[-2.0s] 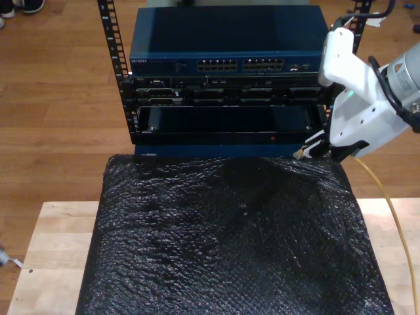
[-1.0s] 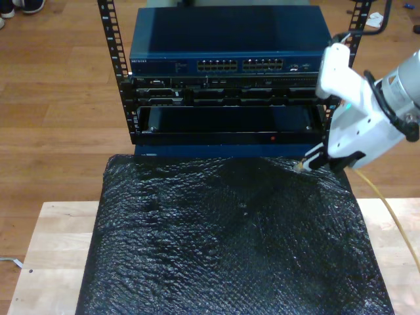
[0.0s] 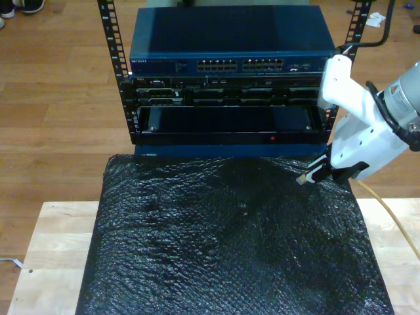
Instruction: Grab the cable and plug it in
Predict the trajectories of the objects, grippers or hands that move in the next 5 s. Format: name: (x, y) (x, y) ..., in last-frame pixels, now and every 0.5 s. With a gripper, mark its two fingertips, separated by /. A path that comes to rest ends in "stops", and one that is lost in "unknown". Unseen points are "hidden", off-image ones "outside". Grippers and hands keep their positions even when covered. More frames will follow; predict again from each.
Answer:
yellow ethernet cable: (374, 195) (378, 190) (382, 185) (387, 178) (384, 179) (376, 187) (367, 196) (355, 196) (352, 192) (350, 184) (352, 183)
robot's right gripper: (320, 178)/(321, 173) (328, 194)/(329, 189) (334, 169)/(335, 164) (336, 144)/(337, 139) (324, 117)/(324, 111) (289, 103)/(289, 97) (280, 111)/(280, 106) (267, 98)/(268, 92) (264, 87)/(265, 81) (272, 70)/(272, 64) (280, 71)/(281, 66)

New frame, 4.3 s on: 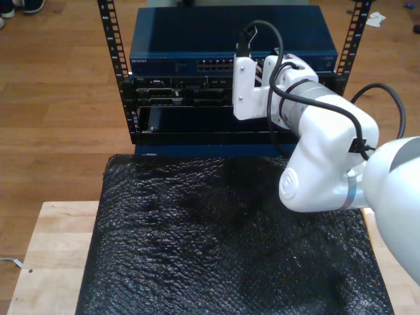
yellow ethernet cable: (349, 184) (351, 183) (353, 183) (355, 182) (358, 182) (359, 185) (359, 186) (354, 183) (351, 182) (350, 180) (350, 179)
robot's right gripper: (265, 72)/(265, 67) (280, 71)/(280, 66) (280, 75)/(280, 70) (282, 77)/(283, 73) (290, 73)/(291, 68) (293, 85)/(294, 81) (291, 84)/(292, 80) (285, 81)/(286, 77) (284, 79)/(285, 75) (285, 77)/(286, 74) (287, 75)/(288, 72)

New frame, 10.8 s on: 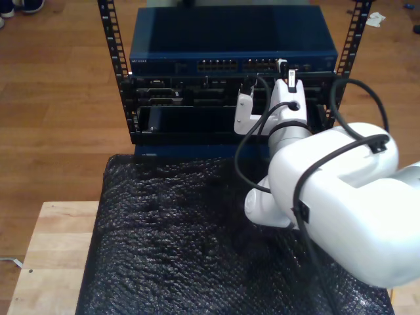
robot's right gripper: (284, 80)/(286, 68) (291, 94)/(296, 70) (347, 97)/(353, 60) outside outside outside outside outside outside outside outside

